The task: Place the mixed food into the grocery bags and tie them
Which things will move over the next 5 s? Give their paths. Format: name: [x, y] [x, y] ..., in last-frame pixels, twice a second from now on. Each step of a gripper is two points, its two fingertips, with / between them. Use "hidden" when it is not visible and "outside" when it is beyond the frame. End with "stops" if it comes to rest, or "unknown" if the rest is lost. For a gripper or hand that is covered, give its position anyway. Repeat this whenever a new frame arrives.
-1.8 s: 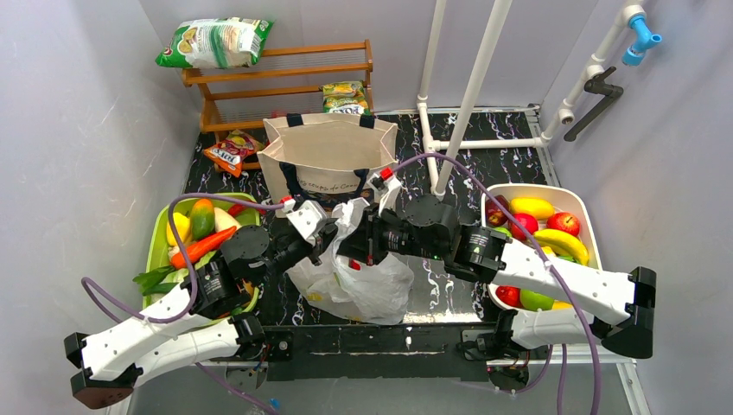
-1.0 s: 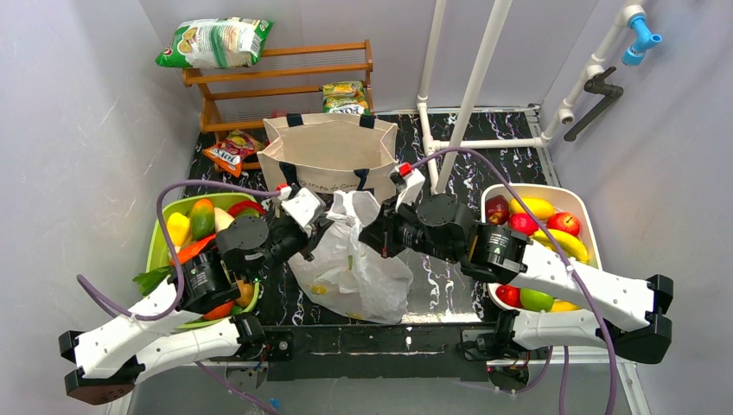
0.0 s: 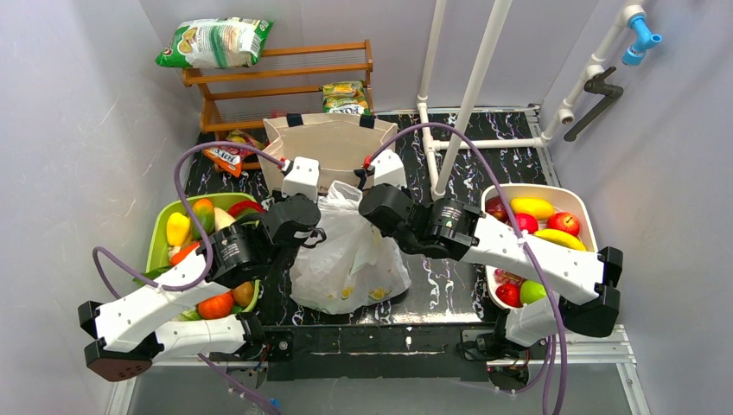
white plastic bag: [347, 256] [350, 260] [354, 265] [357, 269] stops
robot's left gripper: [304, 201]/[306, 201] [306, 224]/[308, 224] [312, 236]/[314, 236] [312, 244]/[315, 244] [297, 242]/[324, 255] [352, 234]/[371, 259] [373, 237]/[384, 252] [374, 237]/[382, 249] [369, 241]/[375, 250] [369, 244]/[370, 245] [352, 247]/[353, 248]
robot's right gripper: [388, 209]/[388, 209] [407, 209]/[407, 209] [414, 223]/[414, 223] [415, 228]/[415, 228] [434, 235]/[434, 235] [433, 237]/[433, 237] [433, 237]/[433, 237] [433, 237]/[433, 237] [432, 238]/[432, 238] [431, 239]/[431, 239] [425, 232]/[425, 232]

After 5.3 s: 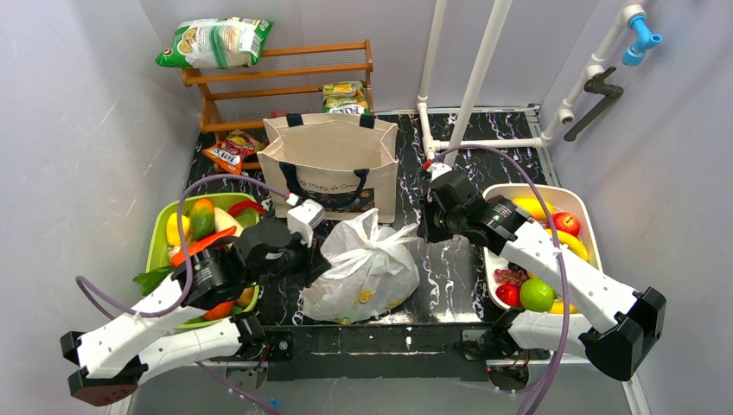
white plastic bag: [362, 271] [366, 264] [377, 258] [387, 277] stops
robot's left gripper: [327, 264]/[329, 265] [314, 258]/[315, 258] [328, 239]/[329, 239] [328, 270]/[330, 271] [317, 284]/[318, 284] [269, 231]/[310, 235] [226, 174]/[268, 164] [199, 178]/[227, 154] [206, 202]/[220, 174] [213, 185]/[218, 159] [213, 191]/[218, 170]
robot's right gripper: [422, 231]/[422, 231] [420, 224]/[420, 224] [446, 218]/[446, 218] [447, 252]/[447, 252] [462, 253]/[466, 254] [460, 232]/[479, 233] [456, 236]/[475, 237] [457, 237]/[476, 238] [451, 242]/[471, 242] [446, 241]/[466, 240] [442, 238]/[462, 238]

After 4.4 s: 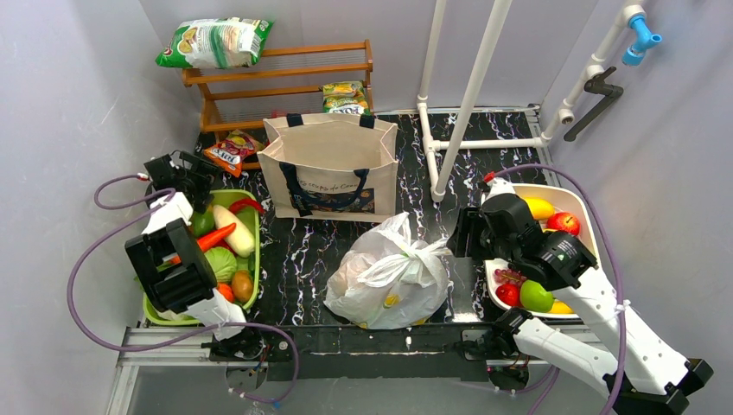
orange candy packet: [234, 151] [234, 151] [235, 150] [236, 150] [237, 150] [238, 151] [238, 151] [237, 151] [235, 150] [232, 157] [214, 166]
green basket of vegetables: [203, 256] [201, 249] [199, 243] [198, 240] [198, 238] [196, 245] [195, 251] stops
robot's left gripper: [212, 195]/[221, 167] [213, 182]/[217, 157] [204, 178]/[211, 159] [209, 163]/[216, 144] [215, 169]/[227, 146] [219, 154]/[228, 135] [223, 167]/[231, 148] [220, 169]/[229, 149] [223, 172]/[228, 157] [225, 159]/[225, 157] [218, 164]/[218, 163]

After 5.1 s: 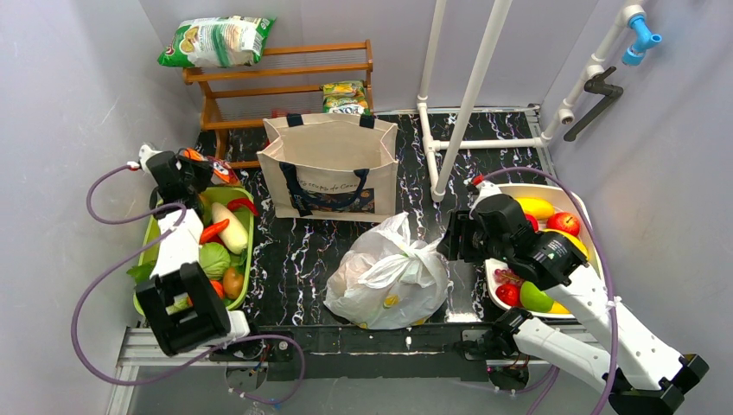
orange candy packet: [210, 167] [229, 142] [249, 117] [269, 93] [321, 90] [321, 99] [323, 142] [329, 170] [332, 183] stops
robot's left gripper: [209, 163]/[209, 162] [207, 167]/[208, 166] [218, 123]/[219, 121] [267, 87]/[269, 86] [316, 86]/[318, 85] [316, 98]/[318, 98] [284, 112]/[318, 101] [260, 106]/[299, 95] [236, 74]/[281, 65] [252, 56]/[295, 63] [263, 60]/[297, 74]
robot's right gripper: [439, 247]/[456, 246] [440, 244]/[457, 244] [442, 244]/[459, 243] [443, 243]/[460, 243] [447, 245]/[463, 245] [451, 249]/[467, 248] [454, 252]/[471, 252] [454, 253]/[471, 253] [454, 255]/[470, 256] [455, 261]/[471, 261] [453, 267]/[470, 267]

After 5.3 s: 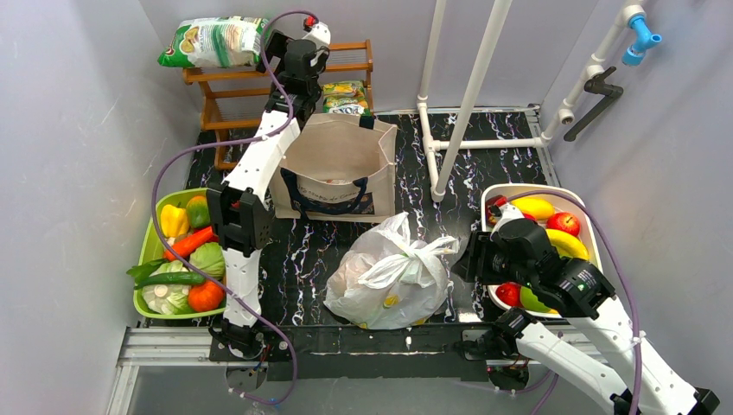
green and white chip bag: [218, 42] [218, 42] [218, 42] [218, 42] [218, 42] [218, 40] [218, 36] [231, 30] [244, 37] [277, 56] [310, 84]
robot's left gripper: [258, 55]/[291, 69] [231, 53]/[264, 59] [228, 67]/[248, 68] [239, 68]/[251, 69] [236, 56]/[265, 60] [232, 50]/[255, 55] [243, 51]/[246, 51] [245, 49]/[247, 49] [274, 39]/[276, 39] [262, 62]/[264, 62] [293, 92]/[296, 92]

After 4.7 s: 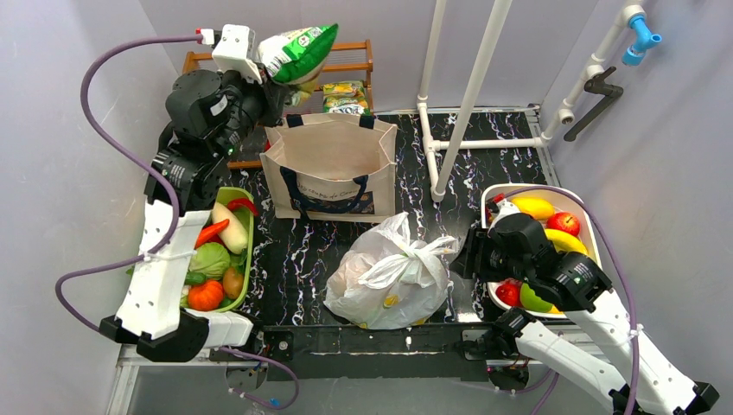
green and white chip bag: [293, 63] [319, 96] [345, 129] [350, 139] [352, 143] [353, 148] [357, 160] [363, 174] [359, 176] [358, 177] [365, 186]
beige canvas tote bag: [330, 167] [330, 167] [330, 167] [330, 167] [331, 167] [331, 167] [332, 168] [334, 173] [334, 172] [335, 172] [338, 182]
robot's left gripper: [283, 85]/[286, 85] [329, 118]/[330, 119] [342, 139]/[343, 139] [337, 117]/[338, 117] [345, 125]/[346, 125] [343, 155]/[344, 154] [349, 176]/[350, 176] [351, 193]/[352, 193] [345, 194]/[348, 193] [347, 196]/[350, 196] [344, 199]/[368, 194]
robot's right gripper: [451, 266]/[468, 267] [452, 266]/[468, 267] [451, 270]/[467, 271] [450, 270]/[466, 270] [450, 270]/[466, 270] [446, 269]/[462, 269] [438, 265]/[454, 265] [403, 212]/[418, 213] [379, 183]/[396, 185] [386, 185]/[388, 185] [402, 199]/[402, 199]

